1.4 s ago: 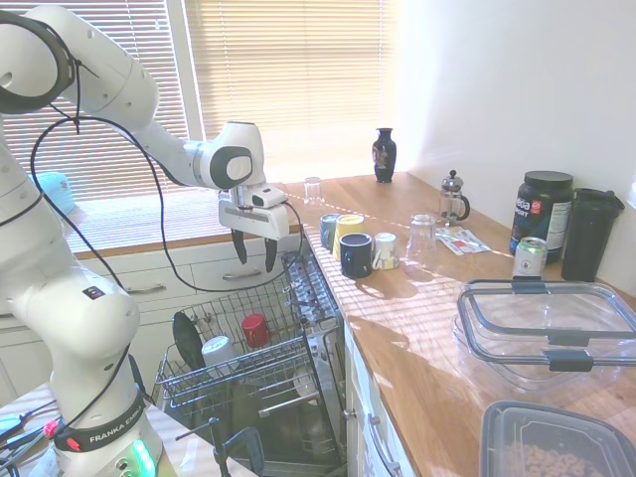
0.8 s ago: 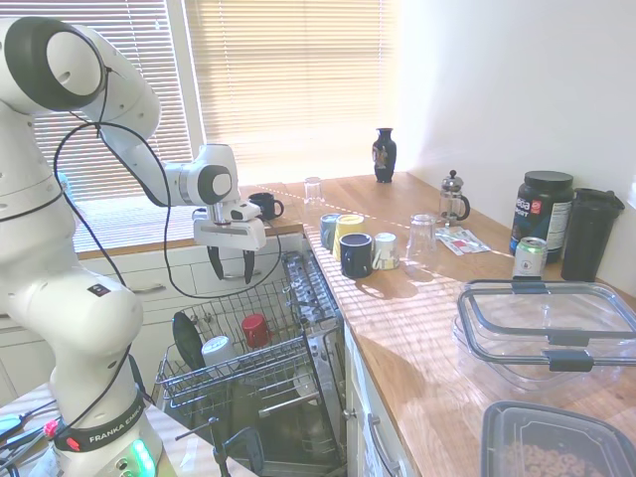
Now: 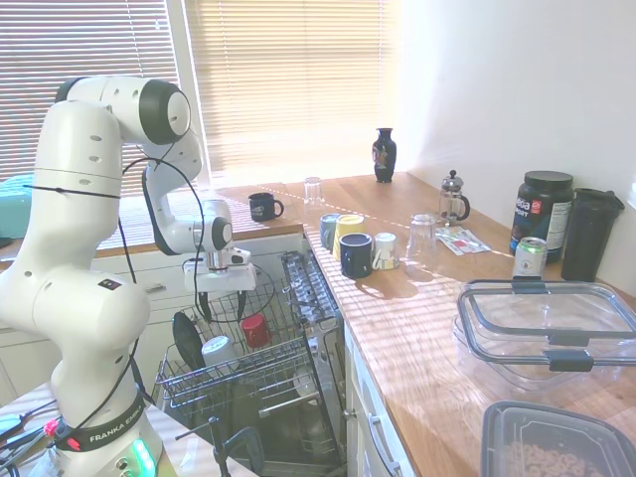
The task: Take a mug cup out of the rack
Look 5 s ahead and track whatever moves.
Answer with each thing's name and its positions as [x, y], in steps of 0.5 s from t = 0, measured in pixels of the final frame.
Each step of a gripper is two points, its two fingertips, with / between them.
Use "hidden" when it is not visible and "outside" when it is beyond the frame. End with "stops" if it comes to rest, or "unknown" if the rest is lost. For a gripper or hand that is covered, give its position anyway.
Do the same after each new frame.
red mug: [255, 331] [255, 331] [255, 331] [255, 330] [255, 330] [255, 329] [254, 315] [253, 298] [260, 276] [279, 248] [297, 219]
gripper: [240, 319]/[213, 320] [247, 328]/[220, 330] [256, 332]/[230, 334] [262, 334]/[237, 336] [261, 334]/[239, 336] [256, 335]/[245, 336] [252, 335]/[251, 335] [250, 317]/[249, 317] [249, 271]/[249, 271] [276, 229]/[275, 229] [290, 214]/[290, 214]

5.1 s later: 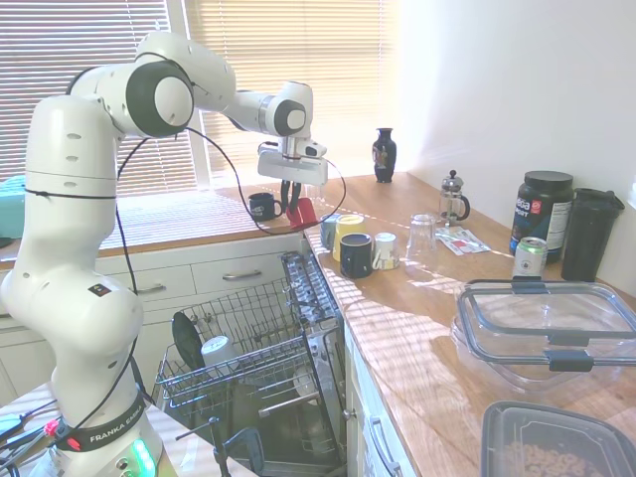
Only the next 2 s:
red mug: [301, 214] [309, 218] [317, 223] [324, 226] [329, 229]
gripper: [292, 212]/[292, 212] [301, 212]/[300, 212] [308, 222]/[307, 222] [316, 230]/[316, 230] [323, 230]/[322, 230]

